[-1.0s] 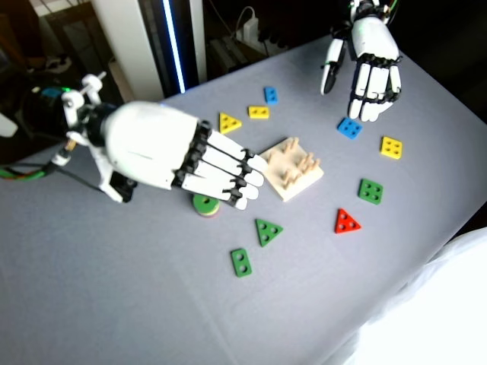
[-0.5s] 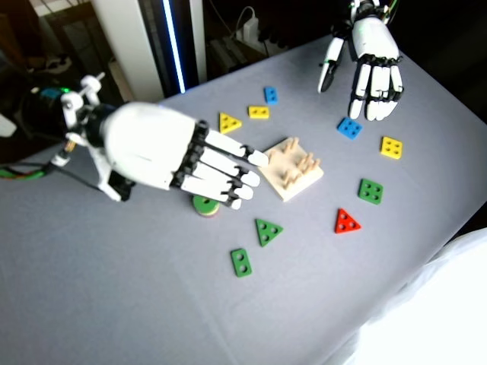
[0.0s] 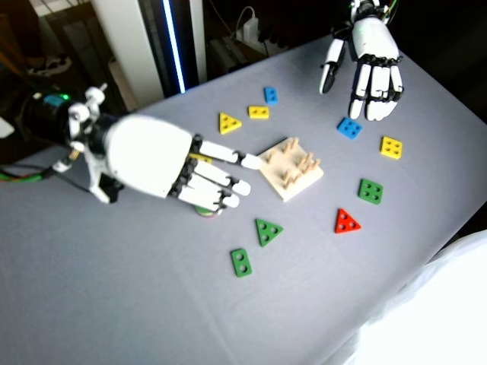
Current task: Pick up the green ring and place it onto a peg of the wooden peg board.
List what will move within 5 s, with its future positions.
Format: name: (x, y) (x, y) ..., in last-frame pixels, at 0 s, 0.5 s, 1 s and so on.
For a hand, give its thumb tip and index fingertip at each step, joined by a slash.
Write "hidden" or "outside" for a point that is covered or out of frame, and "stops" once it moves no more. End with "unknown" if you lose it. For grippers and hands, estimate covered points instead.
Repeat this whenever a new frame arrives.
left robot hand: (196, 167)/(260, 164) (198, 179)/(250, 186) (198, 189)/(238, 202) (202, 190)/(235, 199) (218, 183)/(245, 188) (261, 148)/(291, 151) (268, 142)/(295, 143) (269, 142)/(296, 142) (266, 143)/(291, 143) (266, 148)/(291, 147) (270, 148)/(295, 148)

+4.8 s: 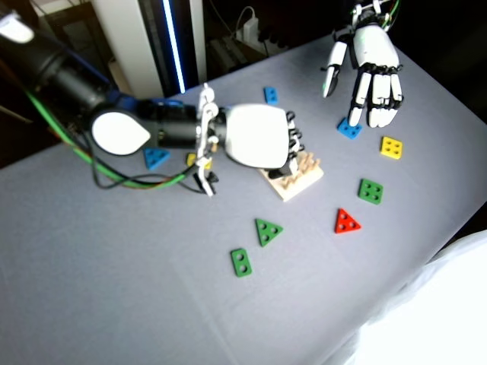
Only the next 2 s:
left robot hand: (269, 148)/(294, 148) (272, 149)/(296, 148) (265, 142)/(297, 142) (253, 130)/(296, 132) (240, 118)/(296, 122)
right robot hand: (326, 96)/(352, 125) (325, 95)/(352, 125) (328, 90)/(358, 118) (334, 82)/(366, 107) (339, 75)/(375, 97)

